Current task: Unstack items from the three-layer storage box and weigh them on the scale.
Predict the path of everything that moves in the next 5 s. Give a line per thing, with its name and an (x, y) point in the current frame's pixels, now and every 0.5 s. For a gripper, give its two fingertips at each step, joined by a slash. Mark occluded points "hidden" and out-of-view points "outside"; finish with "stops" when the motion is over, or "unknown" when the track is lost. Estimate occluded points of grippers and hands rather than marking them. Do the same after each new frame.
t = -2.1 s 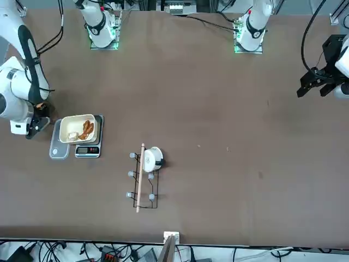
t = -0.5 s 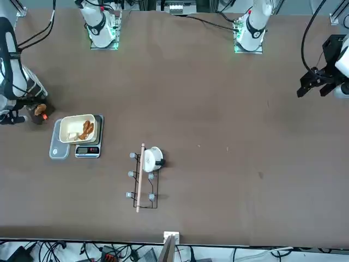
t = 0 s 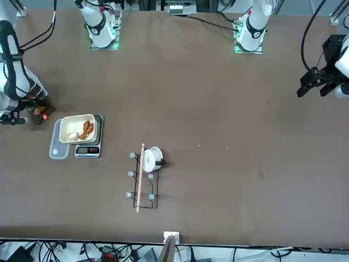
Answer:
brown piece of fried chicken: (40, 109) (39, 110) (40, 111) (40, 112) (35, 109) (40, 112) (64, 125) (85, 129) (90, 129) stops
left gripper: (44, 109)/(42, 104) (44, 110)/(43, 105) (45, 110)/(44, 106) (46, 110)/(45, 107) (45, 105)/(44, 102) (51, 107)/(51, 104) (73, 123)/(73, 120) (78, 127)/(78, 123) (65, 121)/(64, 117) (57, 118)/(56, 114) (53, 117)/(52, 114)

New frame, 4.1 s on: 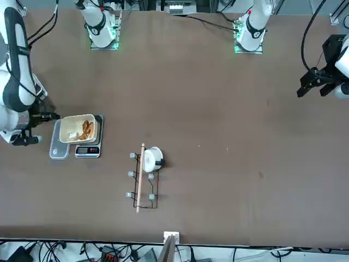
dark drawer with orange handle: (39, 109) (39, 109) (39, 109) (39, 109) (36, 103) (33, 98) (32, 97) stops
left gripper: (60, 118)/(59, 115) (56, 117)/(55, 114) (52, 116)/(51, 113) (49, 115)/(47, 112) (45, 109)/(43, 107) (42, 104)/(40, 102) (41, 103)/(40, 100) (41, 101)/(39, 99) (41, 100)/(39, 98) (38, 101)/(37, 99) (34, 107)/(33, 104)

